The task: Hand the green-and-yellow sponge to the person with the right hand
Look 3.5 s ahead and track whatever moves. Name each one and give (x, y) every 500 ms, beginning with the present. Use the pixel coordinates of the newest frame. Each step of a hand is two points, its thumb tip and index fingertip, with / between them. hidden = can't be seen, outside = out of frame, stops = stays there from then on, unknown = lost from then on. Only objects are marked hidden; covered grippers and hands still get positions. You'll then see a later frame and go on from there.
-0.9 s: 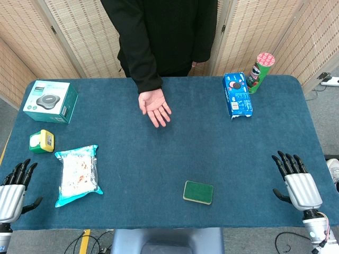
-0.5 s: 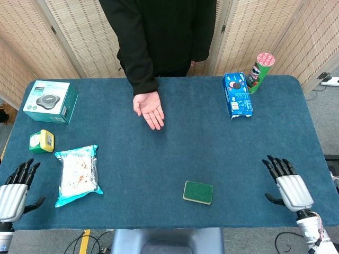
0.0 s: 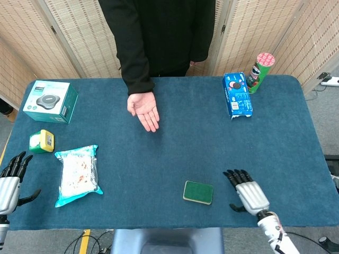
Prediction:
green-and-yellow sponge: (198, 193) (198, 193) (197, 185) (193, 164) (184, 134) (172, 125) (166, 128) (162, 129)
left robot hand: (40, 190)/(32, 156) (35, 188)/(24, 154) (32, 188)/(20, 154) (31, 187)/(19, 154) (31, 187)/(20, 153) (30, 187)/(18, 153) (31, 188)/(21, 153) (35, 188)/(26, 153)
right robot hand: (230, 205)/(224, 173) (208, 208)/(201, 179) (206, 198)/(200, 174) (202, 175)/(198, 154) (192, 146)/(189, 124) (183, 137)/(180, 111) (202, 154)/(199, 122) (231, 177)/(226, 146)
person's outstretched hand: (133, 115)/(148, 131) (137, 118)/(151, 134) (137, 119)/(151, 134) (144, 122)/(160, 135) (157, 125)/(173, 137) (163, 125)/(172, 139) (154, 127)/(163, 141) (143, 128)/(159, 141)

